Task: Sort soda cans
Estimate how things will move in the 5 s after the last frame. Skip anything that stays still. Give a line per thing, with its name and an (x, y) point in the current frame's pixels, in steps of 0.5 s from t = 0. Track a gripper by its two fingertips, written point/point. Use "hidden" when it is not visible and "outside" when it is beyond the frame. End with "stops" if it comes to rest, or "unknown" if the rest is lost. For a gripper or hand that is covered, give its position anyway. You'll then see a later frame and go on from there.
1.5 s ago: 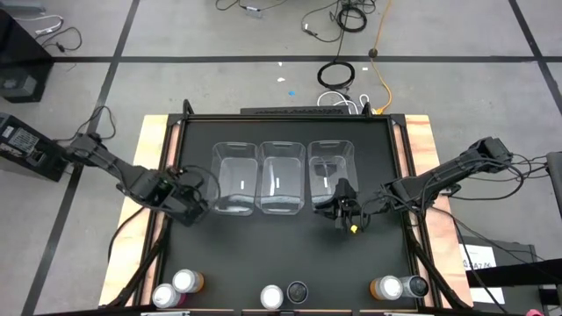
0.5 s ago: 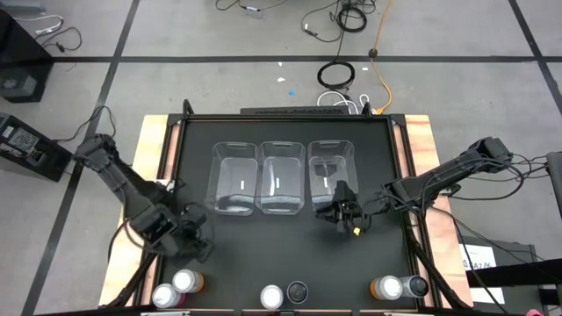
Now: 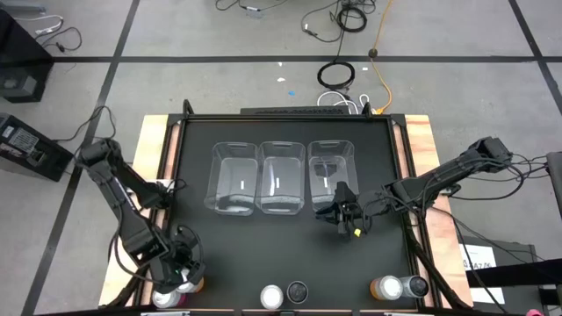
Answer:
orange bottle with white cap: (188, 281) (188, 281) (188, 281) (188, 281) (190, 279) (193, 265) (203, 229) (217, 185) (223, 163) stops
robot's left gripper: (187, 262)/(203, 274) (179, 272)/(195, 286) (175, 275)/(189, 292) (179, 274)/(193, 290) (182, 273)/(195, 286) (183, 260)/(198, 271) (195, 215)/(208, 224) (205, 167)/(216, 180) (215, 152)/(225, 166) (216, 147)/(224, 161) (220, 147)/(228, 161)
robot's right gripper: (316, 217)/(316, 214) (316, 217)/(316, 214) (316, 217)/(316, 213) (316, 217)/(316, 213) (316, 217)/(316, 213) (319, 220)/(320, 216) (320, 220)/(320, 217) (318, 209)/(319, 206) (318, 207)/(319, 204) (318, 202)/(319, 199) (317, 199)/(319, 197)

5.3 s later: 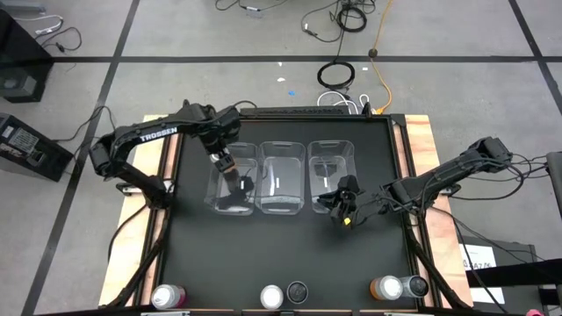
orange bottle with white cap: (227, 163) (230, 165) (231, 165) (231, 164) (232, 162) (238, 160) (241, 159) stops
robot's left gripper: (219, 152)/(226, 165) (222, 153)/(230, 166) (222, 153)/(230, 166) (222, 153)/(230, 166) (221, 153)/(232, 166) (221, 153)/(232, 166) (221, 153)/(232, 166) (221, 153)/(232, 166) (226, 148)/(236, 160) (234, 151)/(241, 166) (236, 149)/(242, 165)

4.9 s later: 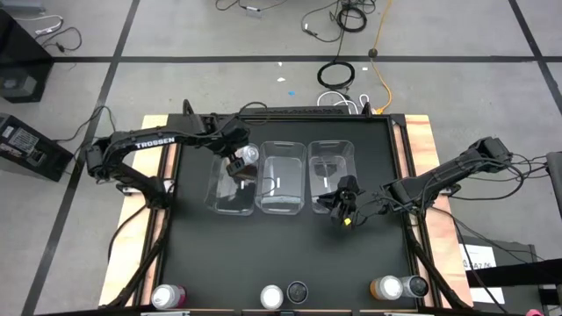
robot's left gripper: (235, 149)/(242, 165) (236, 149)/(243, 165) (232, 148)/(239, 164) (228, 155)/(233, 168) (224, 159)/(229, 170) (223, 166)/(227, 177) (227, 164)/(231, 175) (230, 162)/(234, 173) (233, 156)/(238, 167) (236, 160)/(241, 171) (241, 158)/(246, 168)
robot's right gripper: (317, 200)/(319, 197) (317, 200)/(319, 198) (317, 200)/(319, 197) (317, 200)/(319, 197) (311, 192)/(312, 189) (294, 180)/(295, 176) (259, 163)/(261, 160) (264, 162)/(265, 160) (271, 167)/(272, 166) (284, 168)/(284, 167) (324, 166)/(324, 165)

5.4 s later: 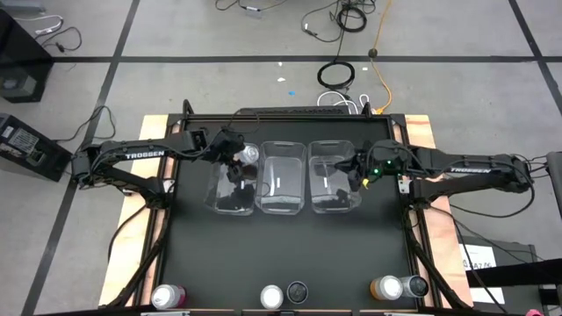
orange bottle with white cap: (241, 158) (240, 165) (237, 172) (237, 172) (237, 172) (237, 171) (237, 169) stops
robot's left gripper: (240, 152)/(245, 163) (241, 154)/(246, 166) (243, 154)/(248, 165) (248, 154)/(254, 163) (246, 148)/(257, 164) (248, 160)/(257, 174) (250, 159)/(254, 178) (249, 158)/(250, 178) (249, 154)/(251, 174) (249, 156)/(251, 176) (248, 161)/(247, 180)

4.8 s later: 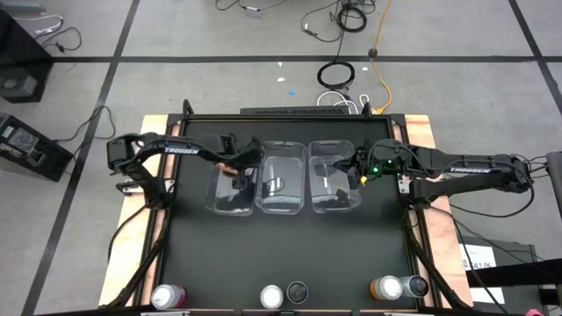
orange bottle with white cap: (235, 169) (237, 162) (237, 157) (234, 154) (230, 157) (227, 160) stops
robot's left gripper: (248, 159)/(248, 178) (248, 160)/(249, 175) (250, 143)/(256, 158) (239, 138)/(248, 149) (230, 140)/(240, 149) (225, 146)/(234, 155) (224, 145)/(235, 155) (225, 145)/(235, 155) (225, 142)/(235, 152) (235, 139)/(243, 153) (236, 136)/(242, 152)

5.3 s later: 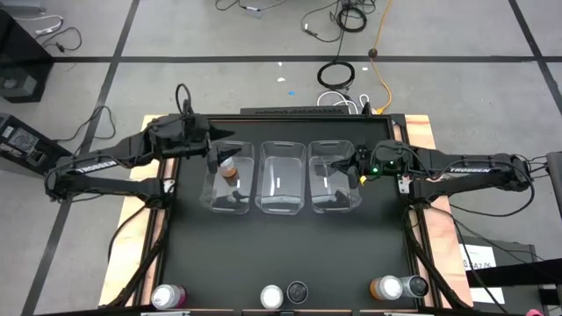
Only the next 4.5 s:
robot's left gripper: (235, 132)/(241, 148) (229, 148)/(235, 164) (222, 177)/(232, 189) (223, 216)/(235, 227) (217, 238)/(228, 251) (210, 247)/(218, 263) (210, 248)/(217, 264) (211, 246)/(218, 262) stops
robot's right gripper: (331, 165)/(331, 165) (315, 180)/(316, 180) (304, 205)/(304, 204) (300, 233)/(300, 232) (274, 257)/(274, 255) (261, 276)/(261, 274) (287, 279)/(287, 277) (291, 286)/(291, 285) (294, 298)/(296, 281) (297, 303)/(296, 280)

